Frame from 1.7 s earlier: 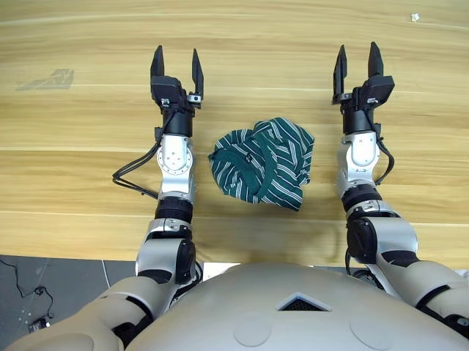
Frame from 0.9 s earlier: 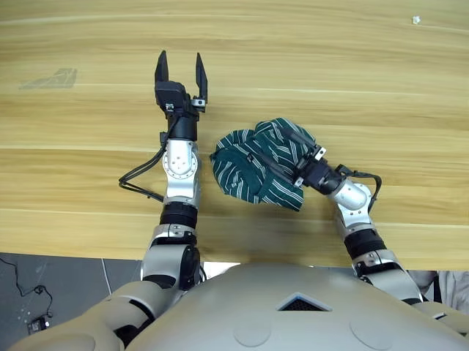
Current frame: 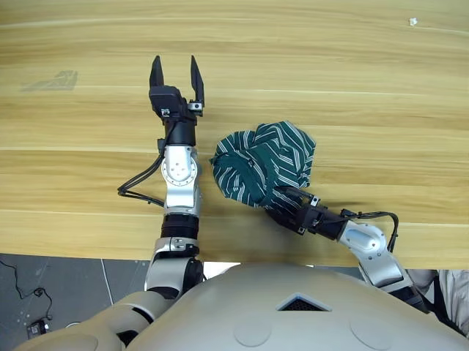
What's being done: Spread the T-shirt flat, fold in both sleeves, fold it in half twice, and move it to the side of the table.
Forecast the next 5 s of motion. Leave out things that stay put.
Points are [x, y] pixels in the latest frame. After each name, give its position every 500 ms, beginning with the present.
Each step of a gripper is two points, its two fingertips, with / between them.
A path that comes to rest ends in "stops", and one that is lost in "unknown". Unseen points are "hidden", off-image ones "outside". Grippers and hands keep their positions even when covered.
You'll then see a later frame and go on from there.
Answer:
green striped T-shirt: [265, 165] [265, 164] [265, 162] [265, 160] [265, 158] [266, 158] [266, 159] [269, 127] [276, 72] [283, 17] [275, 42]
left gripper: [158, 55]/[193, 55] [158, 56]/[192, 56] [158, 58]/[192, 58] [176, 102]/[205, 114] [202, 137]/[224, 161] [221, 159]/[238, 180] [226, 169]/[234, 177] outside outside outside [213, 72]/[215, 74]
right gripper: [265, 208]/[276, 187] [280, 194]/[286, 180] [295, 179]/[295, 173] [299, 145]/[301, 137] [301, 123]/[304, 115] [299, 123]/[302, 115] [295, 126]/[298, 119] outside outside outside [321, 53]/[322, 45]

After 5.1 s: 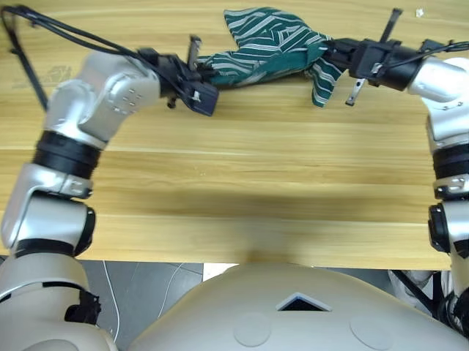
green striped T-shirt: [273, 51] [262, 135] [259, 144] [256, 152] stops
left gripper: [213, 72]/[215, 74] [223, 207]/[224, 211] [222, 207]/[218, 225] [224, 180]/[217, 214] [231, 78]/[232, 127] [234, 94]/[235, 138] [235, 102]/[235, 145] [236, 108]/[238, 147] [232, 111]/[236, 149] stops
right gripper: [321, 53]/[322, 45] [309, 173]/[309, 167] [301, 184]/[300, 172] [298, 171]/[298, 155] [312, 84]/[320, 73] [317, 102]/[321, 94] [298, 110]/[302, 100] [284, 126]/[291, 114] [333, 123]/[342, 108] [330, 140]/[339, 120] [325, 118]/[332, 94]

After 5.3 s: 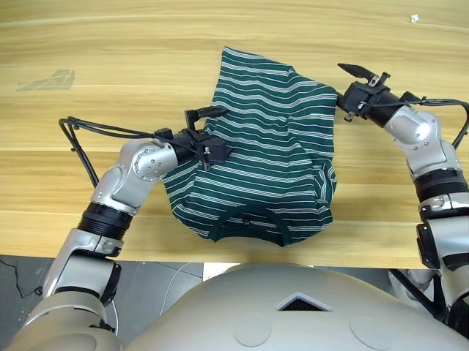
green striped T-shirt: [256, 151] [254, 151] [254, 151] [254, 151] [256, 148] [267, 141] [278, 146] [276, 149] [276, 150] [276, 150] [270, 139]
left gripper: [229, 110]/[234, 149] [234, 108]/[239, 147] [233, 107]/[238, 146] [232, 106]/[237, 145] [232, 105]/[237, 143] [234, 102]/[240, 141] [234, 103]/[240, 142] [238, 90]/[246, 133] [254, 16]/[277, 74] [267, 69]/[277, 112] [240, 60]/[254, 100]
right gripper: [329, 91]/[337, 64] [258, 149]/[262, 128] [303, 112]/[315, 88] [318, 115]/[328, 98] [324, 99]/[327, 87] [350, 62]/[353, 56] [371, 69]/[378, 60] [363, 76]/[385, 53] [341, 100]/[355, 83] [332, 151]/[336, 129] [333, 125]/[342, 109]

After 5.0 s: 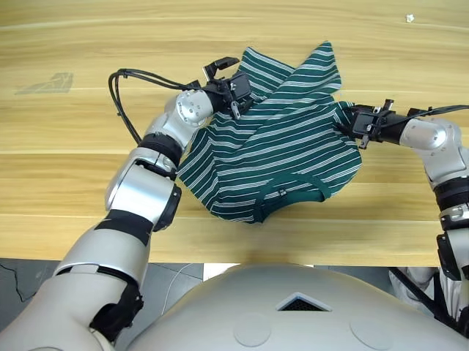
green striped T-shirt: [270, 139] [264, 143] [258, 145] [257, 142] [257, 142] [259, 143] [274, 146] [269, 143] [264, 143] stops
left gripper: [240, 60]/[254, 100] [226, 62]/[243, 101] [212, 58]/[233, 96] [201, 41]/[228, 81] [199, 61]/[226, 100] [203, 79]/[226, 117] [239, 110]/[257, 145] [215, 96]/[234, 132] [201, 76]/[229, 112] [149, 12]/[209, 47] [151, 70]/[193, 90]
right gripper: [333, 125]/[342, 109] [329, 147]/[336, 130] [326, 149]/[334, 132] [331, 107]/[345, 86] [337, 193]/[340, 176] [347, 190]/[348, 174] [363, 180]/[365, 164] [381, 177]/[385, 161] [374, 170]/[378, 153] [366, 105]/[379, 88] [390, 75]/[408, 65]

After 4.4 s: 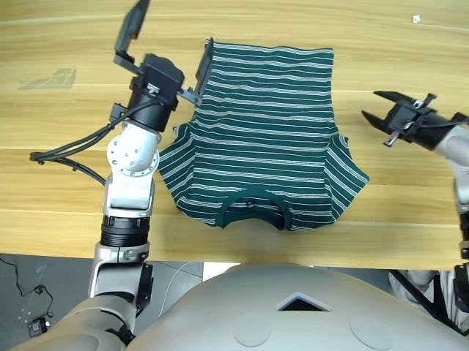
left gripper: [148, 0]/[212, 38] [151, 58]/[196, 81] [153, 116]/[180, 124] [160, 163]/[171, 159] [181, 162]/[190, 159] [203, 160]/[209, 160] [225, 165]/[231, 169] [233, 173]/[243, 183] [179, 155]/[193, 160] [137, 142]/[154, 143] [147, 147]/[163, 148]
right gripper: [361, 110]/[373, 92] [385, 81]/[403, 69] [409, 51]/[432, 47] [427, 28]/[454, 29] [419, 32]/[445, 32] [410, 35]/[436, 35] [400, 38]/[425, 37] [387, 54]/[410, 51] [370, 128]/[384, 122] [357, 188]/[363, 180] [355, 189]/[358, 186]

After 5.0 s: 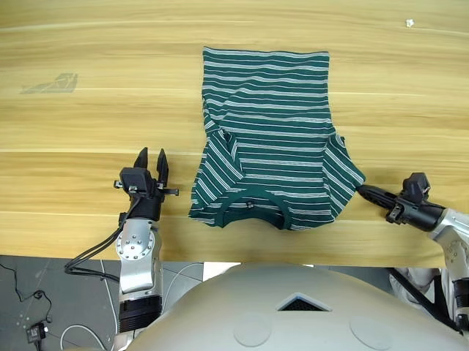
green striped T-shirt: [267, 142] [265, 141] [262, 139] [262, 139] [262, 139] [262, 139] [260, 141] [257, 143] [257, 154] [259, 172] [258, 173]
left gripper: [147, 147]/[163, 148] [149, 143]/[165, 144] [152, 140]/[168, 141] [153, 140]/[168, 146] [165, 150]/[175, 172] [200, 169]/[195, 190] [201, 185]/[198, 199] [202, 200]/[200, 208] [182, 203]/[182, 210] [155, 193]/[155, 204] [154, 169]/[156, 180]
right gripper: [355, 189]/[358, 186] [326, 188]/[328, 185] [296, 187]/[298, 184] [293, 186]/[299, 172] [330, 173]/[342, 147] [323, 207]/[322, 185] [321, 209]/[321, 194] [320, 211]/[320, 202] [343, 210]/[343, 201] [369, 212]/[370, 199] [363, 198]/[364, 185]

